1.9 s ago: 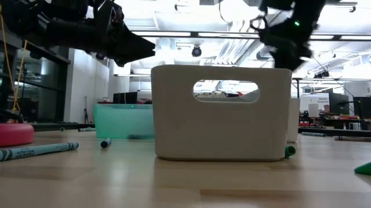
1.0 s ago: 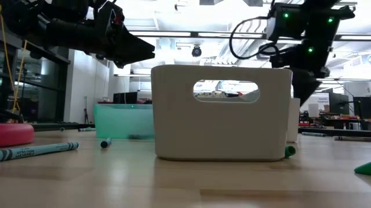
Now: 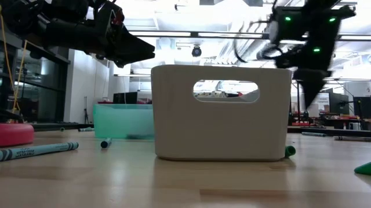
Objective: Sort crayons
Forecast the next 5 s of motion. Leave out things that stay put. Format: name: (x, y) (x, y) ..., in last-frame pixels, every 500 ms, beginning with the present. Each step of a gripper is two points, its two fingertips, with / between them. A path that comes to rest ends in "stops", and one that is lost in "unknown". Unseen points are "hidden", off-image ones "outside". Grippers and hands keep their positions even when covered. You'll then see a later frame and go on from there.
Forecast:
dark gray crayon: (354, 139) (354, 139) (354, 139) (354, 139) (344, 130) (297, 89) (250, 47) (231, 38) (227, 38) hidden hidden
robot's left gripper: (155, 55)/(155, 49) (155, 55)/(155, 50) (155, 55)/(155, 50) (155, 55)/(155, 50) (154, 54)/(154, 49) (141, 40)/(141, 34) (137, 42)/(137, 35) (137, 41)/(137, 35) (137, 42)/(137, 36) (136, 45)/(136, 39) (136, 46)/(136, 41)
robot's right gripper: (303, 109)/(303, 109) (342, 124)/(342, 123) (339, 135)/(344, 133) (343, 144)/(349, 141) (343, 143)/(343, 143) (305, 122)/(305, 122) (247, 42)/(247, 42) (228, 28)/(228, 28) (223, 18)/(223, 18) (208, 21)/(205, 27) (217, 34)/(214, 49)

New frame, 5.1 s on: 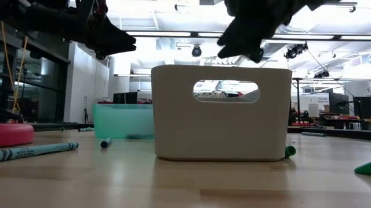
blue-gray crayon: (314, 135) (314, 135) (314, 135) (314, 135) (309, 128) (301, 119) hidden hidden hidden hidden hidden
robot's left gripper: (136, 48)/(136, 42) (135, 49)/(135, 43) (135, 49)/(135, 43) (136, 48)/(135, 43) (136, 47)/(136, 40) (137, 42)/(137, 35) (137, 42)/(137, 35) (137, 40)/(137, 32) (138, 36)/(138, 29) (138, 38)/(138, 30) (137, 41)/(137, 34)
robot's right gripper: (219, 44)/(219, 55) (278, 86)/(285, 84) (298, 117)/(306, 116) (311, 139)/(320, 137) (315, 140)/(316, 140) (301, 125)/(301, 125) (251, 79)/(251, 79) (251, 72)/(251, 72) (252, 91)/(254, 91) (238, 118)/(240, 119) (250, 134)/(252, 134)

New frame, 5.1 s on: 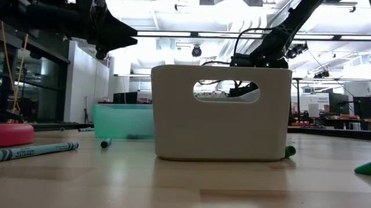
blue-green crayon: hidden hidden hidden hidden (220, 46) (209, 42) (197, 44) (184, 46) (178, 44) (177, 40) (177, 39)
robot's left gripper: (137, 41)/(137, 34) (137, 42)/(137, 34) (137, 43)/(137, 35) (137, 41)/(137, 32) (138, 40)/(138, 33) (147, 44)/(147, 39) (150, 48)/(151, 43) (163, 45)/(165, 40) (169, 34)/(170, 27) (176, 35)/(177, 28) (181, 34)/(183, 27)
robot's right gripper: (249, 135)/(251, 135) (251, 140)/(253, 140) (255, 129)/(255, 129) (246, 91)/(246, 91) (218, 47)/(218, 47) (215, 47)/(215, 47) (216, 56)/(216, 56) (186, 50)/(186, 50) (179, 46)/(179, 46) stops

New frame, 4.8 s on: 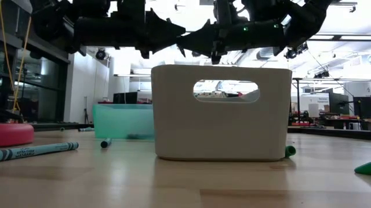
blue-green crayon: (176, 38) (177, 40) (177, 41) (175, 45) (168, 54) (161, 69) hidden hidden hidden hidden hidden
robot's left gripper: (183, 38)/(185, 31) (181, 32)/(183, 27) (181, 32)/(181, 31) (181, 34)/(181, 34) (171, 44)/(171, 44) (170, 66)/(170, 67) (180, 76)/(180, 77) (172, 72)/(172, 79) (137, 65)/(141, 69) (100, 108)/(105, 111) (93, 122)/(99, 124)
robot's right gripper: (178, 43)/(178, 43) (178, 45)/(178, 45) (178, 45)/(178, 45) (179, 49)/(182, 52) (193, 50)/(197, 52) (200, 44)/(203, 45) (200, 42)/(204, 43) (201, 44)/(204, 45) (203, 49)/(207, 50) stops

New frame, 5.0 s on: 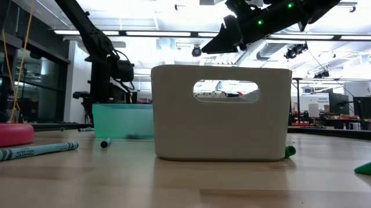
blue-green crayon: (90, 129) (89, 129) (88, 129) (99, 116) (109, 103) (120, 90) (135, 56) (134, 39) (139, 41) (144, 47) hidden
robot's left gripper: (93, 122)/(99, 124) (96, 124)/(103, 125) (96, 129)/(101, 130) (87, 129)/(91, 131) (90, 130)/(90, 130) (117, 92)/(117, 92) (131, 53)/(131, 53) (136, 41)/(136, 41) (136, 40)/(136, 40) (154, 63)/(154, 63) (175, 86)/(175, 86)
robot's right gripper: (203, 50)/(207, 52) (203, 51)/(207, 52) (203, 50)/(207, 52) (203, 50)/(207, 52) (203, 50)/(207, 52) (202, 49)/(206, 51) (196, 32)/(198, 37) (197, 34)/(199, 39) (197, 34)/(199, 39) (196, 28)/(197, 33) (196, 30)/(198, 34)

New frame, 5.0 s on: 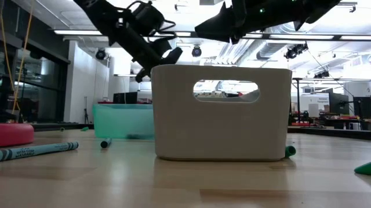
dark blue crayon: (107, 143) (107, 143) (107, 143) (107, 143) (107, 143) (107, 143) (107, 143) (107, 143) (108, 142) (113, 130) (132, 89)
robot's left gripper: (175, 86)/(175, 86) (171, 82)/(177, 80) (163, 68)/(165, 62) (154, 46)/(154, 40) (154, 43)/(154, 37) (164, 59)/(163, 57) (137, 77)/(120, 84) (121, 134)/(100, 142) (111, 143)/(92, 146) (111, 141)/(111, 141) (143, 83)/(143, 83)
robot's right gripper: (196, 30)/(198, 34) (212, 16)/(213, 21) (220, 27)/(223, 29) (220, 25)/(222, 30) (239, 34)/(238, 38) (243, 17)/(243, 22) (244, 19)/(244, 24) stops

